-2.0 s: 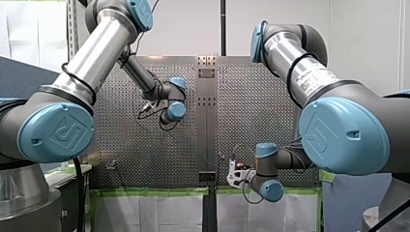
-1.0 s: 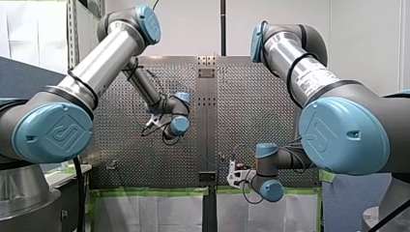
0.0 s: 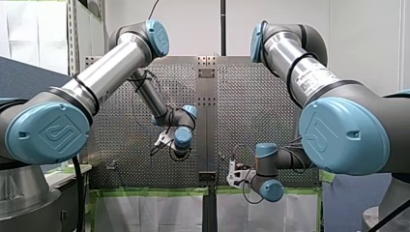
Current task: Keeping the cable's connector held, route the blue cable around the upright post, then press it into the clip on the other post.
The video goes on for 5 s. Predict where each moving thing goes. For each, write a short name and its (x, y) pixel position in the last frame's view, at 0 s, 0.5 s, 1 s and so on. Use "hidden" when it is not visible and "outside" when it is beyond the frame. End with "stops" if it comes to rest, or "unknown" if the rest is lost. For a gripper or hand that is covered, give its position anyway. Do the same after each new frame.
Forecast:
robot's left gripper: (183, 153) (191, 156) (198, 165) (205, 167) (207, 167) (210, 167) (214, 167) (215, 164) stops
robot's right gripper: (242, 171) (243, 170) (244, 171) (245, 172) (246, 171) (255, 172) (258, 173) stops

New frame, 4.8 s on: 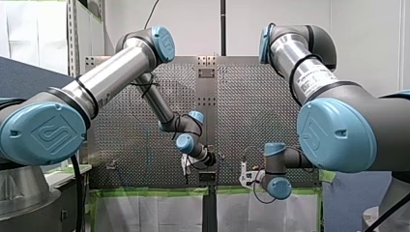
blue cable: (170, 154) (171, 154) (172, 155) (173, 156) (174, 157) (175, 160) (175, 166) (176, 171) (176, 179) (177, 192) (180, 194)
robot's right gripper: (258, 173) (261, 172) (260, 169) (263, 167) (267, 166) (271, 164) (273, 166) (274, 174) (274, 173) (274, 170) (276, 165)

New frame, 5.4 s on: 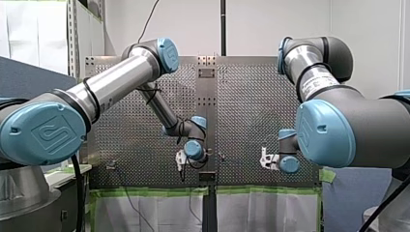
blue cable: (180, 193) (180, 193) (180, 193) (178, 191) (176, 187) (173, 182) (171, 174) (172, 160) (173, 142) (175, 124) (171, 123)
robot's left gripper: (205, 157) (207, 157) (204, 167) (198, 158) (189, 149) (185, 145) (177, 133) (178, 107) (174, 72) (164, 41) (152, 21)
robot's right gripper: (279, 160) (279, 162) (276, 165) (275, 165) (273, 165) (269, 171) (267, 171) stops

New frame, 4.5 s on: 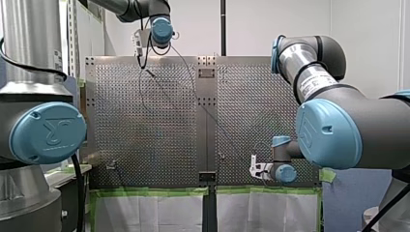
blue cable: (175, 124) (171, 123) (167, 121) (164, 120) (163, 123) (163, 125) (163, 126) stops
robot's left gripper: (164, 41) (152, 21) (149, 39) (142, 44) (141, 58) (135, 68) (136, 76) (136, 95) (139, 96) (139, 90) (134, 95)

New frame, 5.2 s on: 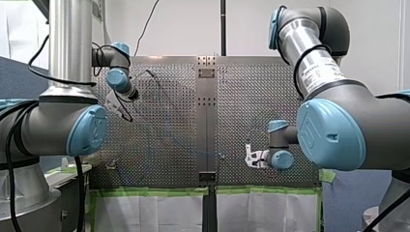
robot's left gripper: (135, 94) (135, 94) (135, 93) (133, 98) (131, 96) (134, 91) (136, 76) (131, 75) (135, 63) (141, 68) (143, 67)
robot's right gripper: (263, 157) (253, 144) (250, 156) (253, 172) (255, 192) (259, 205) (262, 203) stops

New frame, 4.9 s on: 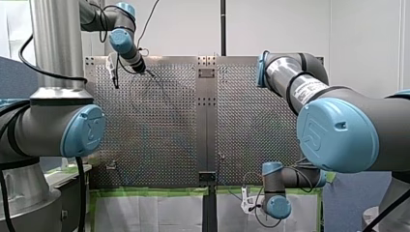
robot's left gripper: (143, 67) (143, 65) (143, 65) (151, 61) (164, 71) (168, 81) (168, 86) (169, 89) (166, 91) (166, 95) (166, 107)

